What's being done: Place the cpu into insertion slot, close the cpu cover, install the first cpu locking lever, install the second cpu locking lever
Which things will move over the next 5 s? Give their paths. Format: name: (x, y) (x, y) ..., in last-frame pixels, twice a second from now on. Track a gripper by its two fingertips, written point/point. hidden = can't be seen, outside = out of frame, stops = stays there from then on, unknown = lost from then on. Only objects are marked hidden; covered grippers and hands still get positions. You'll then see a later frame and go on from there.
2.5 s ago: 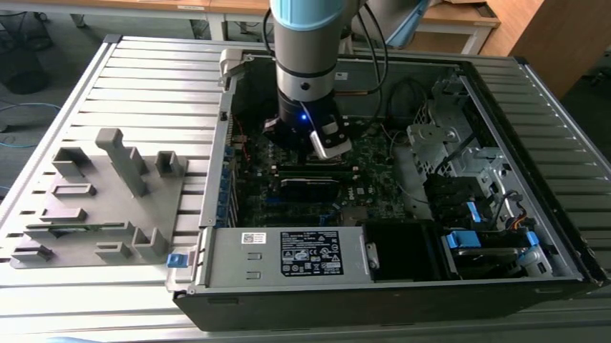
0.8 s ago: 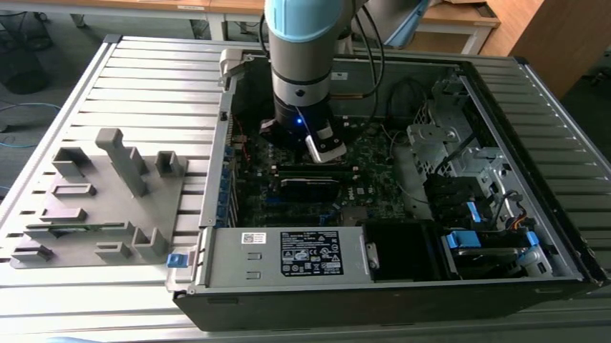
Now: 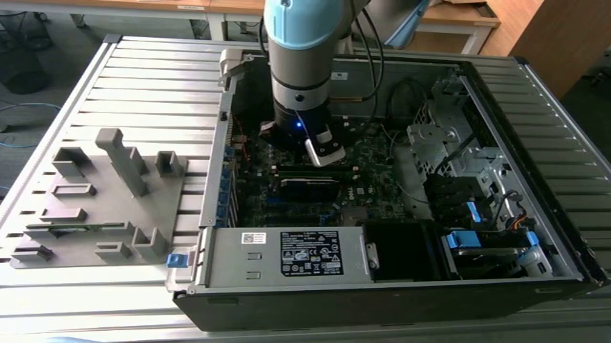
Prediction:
gripper: (302, 156)/(301, 156) (301, 156)/(301, 156) (300, 156)/(300, 156) (299, 157)/(299, 157) (298, 157)/(298, 157) (297, 158)/(297, 158) (297, 158)/(297, 158) (297, 155)/(297, 155) (298, 149)/(297, 149) stops

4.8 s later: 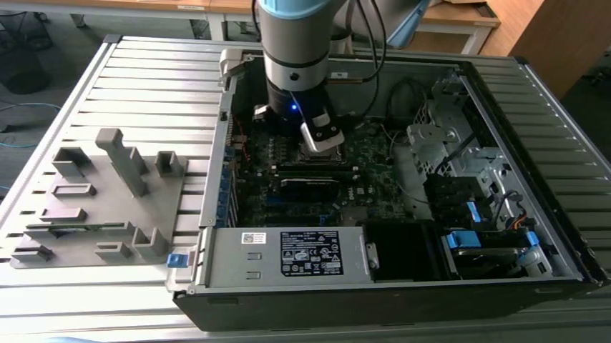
gripper: (298, 144)/(298, 144) (299, 148)/(299, 148) (303, 148)/(303, 148) (311, 148)/(311, 148) (321, 148)/(320, 148) (324, 144)/(324, 144) (326, 140)/(325, 140) stops

